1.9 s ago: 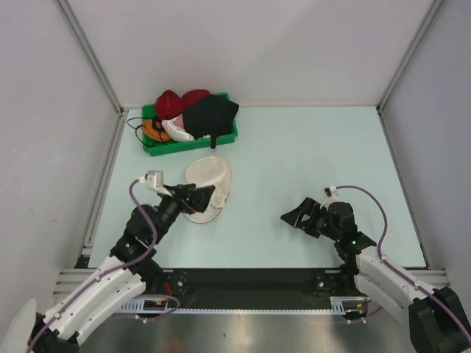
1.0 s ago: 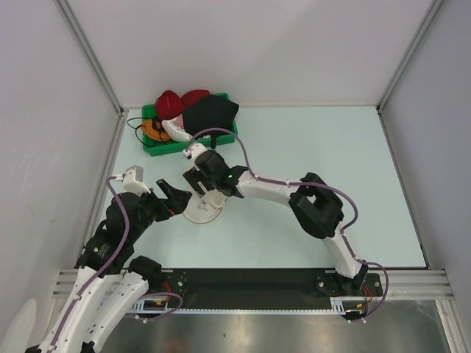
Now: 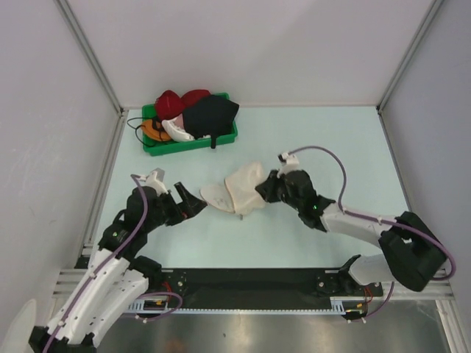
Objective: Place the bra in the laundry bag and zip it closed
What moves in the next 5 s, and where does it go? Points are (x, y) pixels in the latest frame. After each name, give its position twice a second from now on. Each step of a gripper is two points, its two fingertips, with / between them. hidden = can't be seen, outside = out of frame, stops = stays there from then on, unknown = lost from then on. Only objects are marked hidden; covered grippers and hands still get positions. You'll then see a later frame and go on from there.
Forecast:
white mesh laundry bag: (235, 191) (254, 209) (264, 217) (267, 215) (264, 214) (263, 213) (263, 213) (263, 213) (264, 208) (264, 195) (282, 199)
robot's left gripper: (187, 211)/(205, 203) (221, 202)/(238, 196) (249, 206)/(264, 199) (279, 193)/(279, 193) (271, 194)/(271, 194) (284, 193)/(301, 206) (244, 196)/(263, 203) (246, 211)/(265, 210) (253, 210)/(254, 210) (227, 184)/(227, 184) (215, 185)/(228, 186)
robot's right gripper: (256, 186)/(257, 186) (281, 206)/(289, 208) (293, 216)/(303, 219) (299, 217)/(316, 224) (314, 203)/(326, 212) (336, 214)/(346, 228) (301, 192)/(318, 200) (284, 175)/(303, 176) (292, 177)/(294, 177) (280, 165)/(280, 165) (312, 188)/(313, 189)

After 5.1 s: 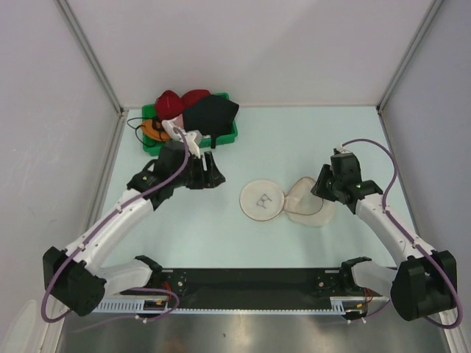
black bra: (210, 117) (210, 117) (210, 117) (210, 113) (195, 84) (204, 93) (204, 110) (204, 114) (204, 114) (204, 112) (199, 104)
robot's left gripper: (208, 179)/(224, 179) (183, 118)/(199, 112) (182, 116)/(198, 110) (193, 111)/(193, 111) (183, 58)/(183, 58) (190, 77)/(190, 77) (163, 93)/(176, 85) (197, 106)/(214, 102) (163, 115)/(177, 108) (187, 123)/(191, 120) (190, 79)/(190, 79)
robot's right gripper: (312, 190)/(318, 192) (308, 174)/(332, 181) (303, 177)/(327, 184) (303, 178)/(327, 184) (303, 180)/(327, 186) (303, 181)/(328, 187) (297, 183)/(321, 189) (289, 184)/(313, 189) stops

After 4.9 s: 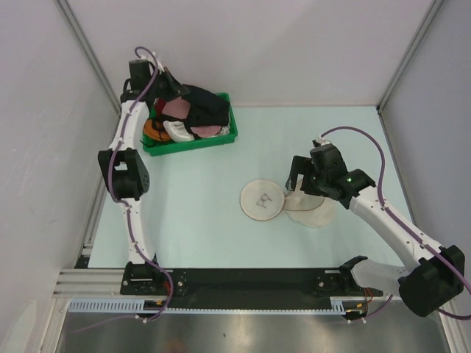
black bra: (204, 107) (184, 96) (194, 189) (198, 217) (204, 226) (208, 226) (213, 228) (221, 230) (220, 235) stops
robot's left gripper: (189, 91)/(189, 91) (180, 56)/(180, 56) (191, 168)/(191, 168) (200, 198)/(200, 198) (202, 203)/(202, 203) (186, 202)/(199, 200) (191, 217)/(194, 216) (211, 221)/(213, 220) (212, 219)/(213, 218) (202, 221)/(209, 216) (173, 226)/(193, 212)
robot's right gripper: (287, 185)/(311, 189) (287, 180)/(311, 184) (276, 188)/(300, 188) (222, 226)/(237, 206) (201, 226)/(211, 209) (212, 212)/(212, 212) (222, 208)/(222, 208) (227, 212)/(227, 212) (225, 219)/(226, 219) (210, 240)/(225, 232) (209, 237)/(229, 229)

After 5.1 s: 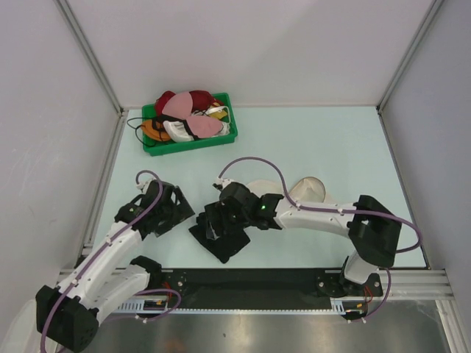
black bra: (220, 237) (211, 241) (210, 241) (215, 233) (233, 209) (238, 215) (238, 215) (241, 215) (259, 203) (258, 192) (248, 181)
robot's left gripper: (171, 227)/(192, 213) (177, 229)/(196, 215) (190, 238)/(207, 225) (198, 231)/(213, 222) (214, 227)/(229, 223) (216, 222)/(230, 219) (218, 221)/(234, 217) (231, 213)/(233, 213) (251, 204)/(252, 204) (254, 191)/(255, 190) (243, 183)/(243, 182)
robot's right gripper: (208, 235)/(228, 227) (222, 219)/(241, 213) (218, 230)/(233, 226) (227, 233)/(227, 233) (247, 205)/(247, 205) (250, 209)/(250, 209) (248, 210)/(248, 210) (247, 210)/(249, 210) (295, 187)/(317, 193) (286, 199)/(304, 203) (246, 222)/(258, 221)

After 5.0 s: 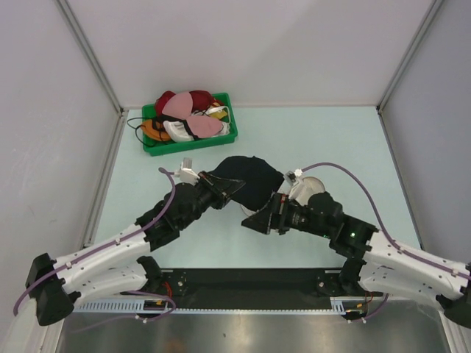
white mesh laundry bag: (287, 201) (287, 201) (287, 201) (287, 201) (287, 201) (288, 201) (288, 200) (289, 199) (282, 196) (277, 201) (273, 205)
black bra: (247, 180) (241, 187) (242, 187) (283, 182) (302, 180) (305, 184) (305, 187) (308, 189) (306, 187) (292, 185) (280, 202)
robot's left gripper: (243, 183)/(243, 182) (237, 189)/(237, 188) (239, 190)/(239, 189) (222, 194)/(236, 188) (233, 204)/(247, 204) (242, 198)/(252, 199) (238, 193)/(254, 196) (247, 190)/(248, 190) (246, 181)/(246, 181) (245, 189)/(245, 189) (249, 195)/(249, 195)
robot's right gripper: (243, 221)/(255, 220) (234, 206)/(245, 208) (239, 201)/(239, 201) (283, 195)/(283, 195) (304, 192)/(304, 192) (307, 198)/(307, 198) (308, 201)/(308, 201) (310, 202)/(310, 202) (311, 200)/(311, 200) (296, 196)/(296, 196) (286, 215)/(286, 215)

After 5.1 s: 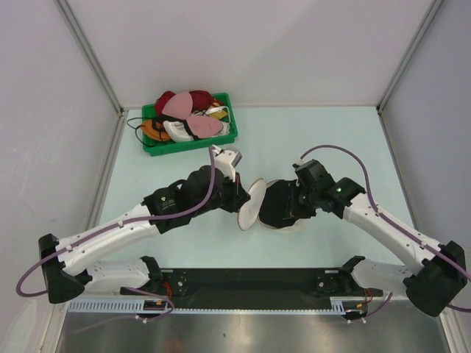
white mesh laundry bag: (272, 206) (268, 207) (261, 210) (244, 217) (238, 218) stops
black bra: (279, 204) (274, 205) (267, 206) (259, 207) (257, 206) (256, 209) (261, 199) (250, 195) (241, 203) (230, 210) (236, 219)
robot's left gripper: (249, 196)/(249, 196) (245, 207)/(245, 207) (236, 216)/(236, 216) (204, 221)/(220, 219) (215, 211)/(239, 216) (225, 211)/(242, 218) (219, 219)/(231, 219) (235, 216)/(239, 205) (235, 210)/(235, 210) (217, 212)/(218, 212) (224, 222)/(225, 222)
robot's right gripper: (285, 216)/(285, 216) (282, 216)/(282, 216) (275, 217)/(275, 217) (270, 217)/(270, 217) (263, 214)/(263, 214) (267, 220)/(267, 220) (269, 213)/(269, 213) (252, 211)/(252, 211) (243, 222)/(245, 222) (268, 203)/(282, 204) (269, 214)/(276, 215)

